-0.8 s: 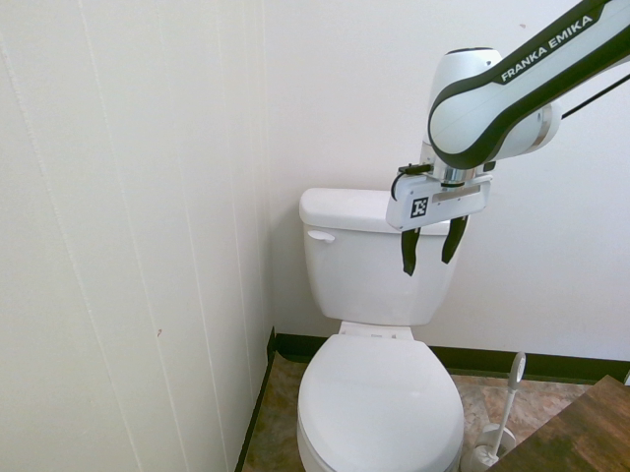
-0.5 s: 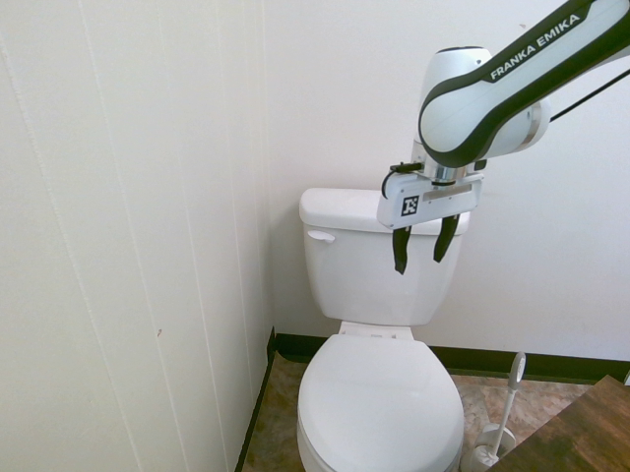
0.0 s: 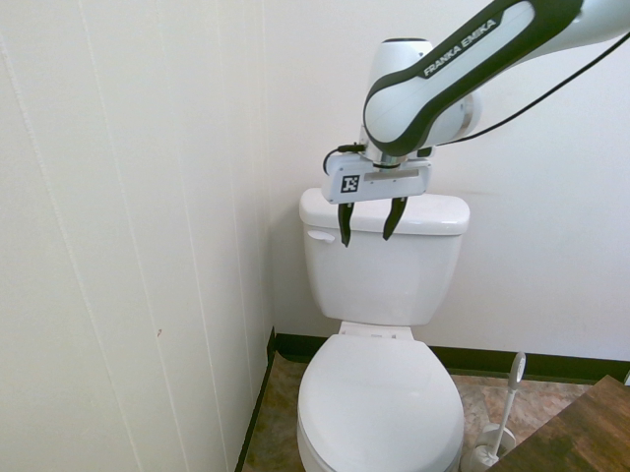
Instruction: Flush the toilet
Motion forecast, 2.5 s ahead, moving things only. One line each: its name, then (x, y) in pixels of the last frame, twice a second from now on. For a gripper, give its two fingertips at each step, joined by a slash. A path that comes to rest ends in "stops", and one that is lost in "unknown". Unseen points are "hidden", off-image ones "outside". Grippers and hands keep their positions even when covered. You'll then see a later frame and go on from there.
robot gripper: (345, 246)/(385, 239) (319, 234)/(357, 232) (308, 227)/(338, 227) (311, 226)/(327, 226) (314, 226)/(319, 226) (315, 227)/(317, 227)

